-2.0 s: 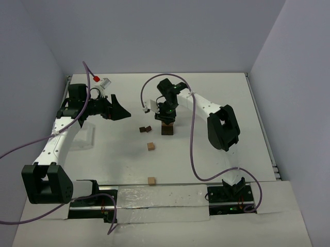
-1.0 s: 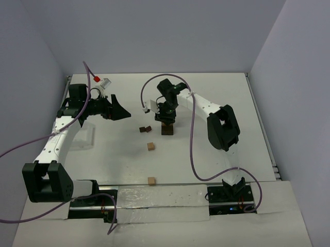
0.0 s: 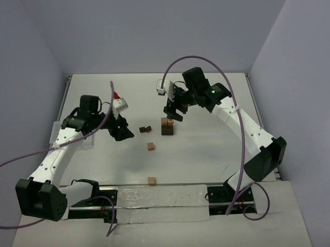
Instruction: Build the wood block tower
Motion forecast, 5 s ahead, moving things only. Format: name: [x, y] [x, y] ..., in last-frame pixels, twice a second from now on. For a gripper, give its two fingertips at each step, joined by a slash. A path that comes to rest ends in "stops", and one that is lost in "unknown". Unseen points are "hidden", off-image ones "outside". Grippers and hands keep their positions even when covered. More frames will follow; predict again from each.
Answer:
light wood cube: [151, 181] [151, 181] [151, 181] hidden hidden [157, 142] [157, 142] [154, 145] stops
robot's left gripper: [128, 125]/[134, 135] [144, 165]/[142, 179] [153, 172]/[151, 185] [154, 177]/[153, 186] [153, 174]/[152, 180] [159, 136]/[160, 142] [157, 139]/[158, 144] [156, 143]/[156, 148] [155, 143]/[155, 148] [153, 143]/[154, 149] [154, 127]/[157, 144]
robot's right gripper: [167, 117]/[170, 101] [183, 116]/[192, 107] [185, 112]/[194, 105] [185, 113]/[194, 105] [185, 113]/[194, 105] [185, 113]/[194, 105] [185, 114]/[194, 106] [185, 114]/[193, 106] [185, 115]/[193, 106] [183, 116]/[192, 108] [184, 110]/[196, 100]

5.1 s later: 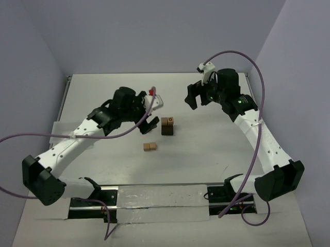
light wood cube: [153, 146] [153, 146] [153, 146] [153, 146] [153, 146] [153, 146] [154, 147] hidden [174, 132] [171, 129] [171, 128]
light wood cube: [146, 147] [146, 147] [146, 147] [146, 147] [146, 147] [147, 147] [147, 147] hidden [168, 132] [165, 129] [165, 128]
robot's left gripper: [148, 109]/[157, 126] [108, 104]/[125, 110] [86, 105]/[105, 103] [84, 109]/[102, 105] [86, 112]/[104, 107] [87, 112]/[104, 107] [87, 111]/[104, 107] [86, 112]/[104, 107] [88, 112]/[105, 107] stops
robot's right gripper: [185, 100]/[199, 91] [161, 117]/[175, 108] [145, 137]/[162, 133] [145, 145]/[162, 144] [142, 147]/[159, 145] [143, 147]/[159, 145] [147, 148]/[159, 147] [157, 136]/[169, 136] [166, 130]/[178, 130] [163, 128]/[175, 127] [163, 128]/[175, 127]

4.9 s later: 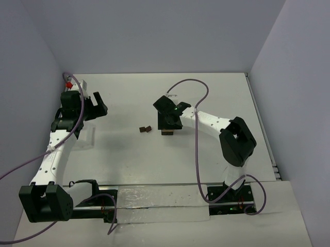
robot's left gripper: [90, 112]/[106, 107] [91, 112]/[107, 108] [91, 112]/[107, 108] [91, 112]/[107, 108] [91, 112]/[108, 108] [93, 112]/[109, 108] [103, 110]/[118, 112] [130, 121]/[136, 126] [136, 126]/[138, 129] [139, 123]/[142, 130] [142, 126]/[144, 132]
robot's right gripper: [163, 128]/[175, 127] [163, 126]/[175, 126] [163, 126]/[175, 126] [162, 126]/[174, 126] [161, 127]/[174, 126] [159, 127]/[176, 126] [159, 132]/[176, 129] [161, 121]/[178, 118] [170, 114]/[184, 111] stops

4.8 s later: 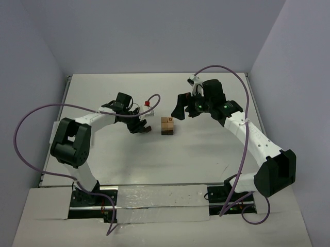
small dark brown cube: [142, 129] [142, 129] [140, 127] [133, 105] hidden hidden hidden hidden hidden hidden hidden
robot's left gripper: [141, 125]/[143, 131] [143, 126]/[144, 130] [139, 128]/[140, 130] [132, 100]/[133, 100] [138, 113]/[139, 112] [140, 116]/[141, 116] stops
robot's right gripper: [172, 114]/[185, 110] [172, 114]/[185, 110] [175, 109]/[189, 102] [151, 108]/[161, 92] [139, 117]/[145, 101] [139, 120]/[144, 108] [141, 122]/[144, 113] [141, 123]/[144, 115] stops

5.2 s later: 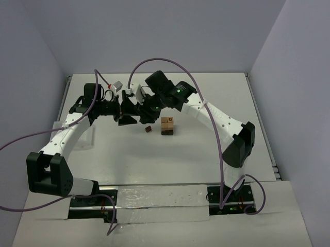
robot's left gripper: [137, 121]/[143, 113] [123, 116]/[131, 112] [115, 112]/[124, 108] [116, 113]/[124, 109] [116, 112]/[124, 108] [116, 113]/[124, 108] [116, 113]/[124, 108] [116, 113]/[124, 108] [117, 112]/[123, 112] [138, 123]/[143, 130] [146, 123]/[150, 130]
robot's right gripper: [142, 122]/[144, 116] [163, 122]/[163, 116] [167, 125]/[166, 120] [167, 125]/[167, 119] [167, 124]/[166, 119] [167, 123]/[167, 118] [167, 124]/[167, 119] [167, 126]/[166, 117] [159, 112]/[160, 101] [178, 97]/[187, 83] [184, 103]/[195, 90]

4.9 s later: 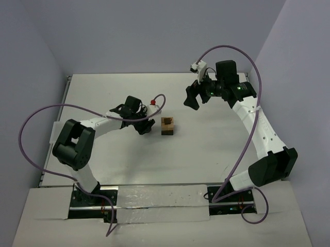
small dark brown cube: hidden [148, 129] [148, 129] [148, 129] [148, 129] [148, 129] [147, 122] [144, 118] hidden hidden hidden
robot's left gripper: [146, 124]/[150, 131] [147, 121]/[150, 127] [147, 121]/[151, 128] [147, 122]/[151, 128] [148, 123]/[151, 128] [148, 125]/[150, 129] [148, 121]/[148, 121] [143, 115]/[143, 115] [144, 117]/[144, 117] stops
robot's right gripper: [184, 103]/[194, 90] [184, 104]/[194, 91] [184, 104]/[193, 91] [183, 105]/[193, 92] [183, 106]/[193, 93] [183, 107]/[193, 94] [180, 107]/[189, 93] [154, 117]/[158, 101] [144, 122]/[148, 109] [144, 123]/[147, 114] [144, 123]/[146, 117]

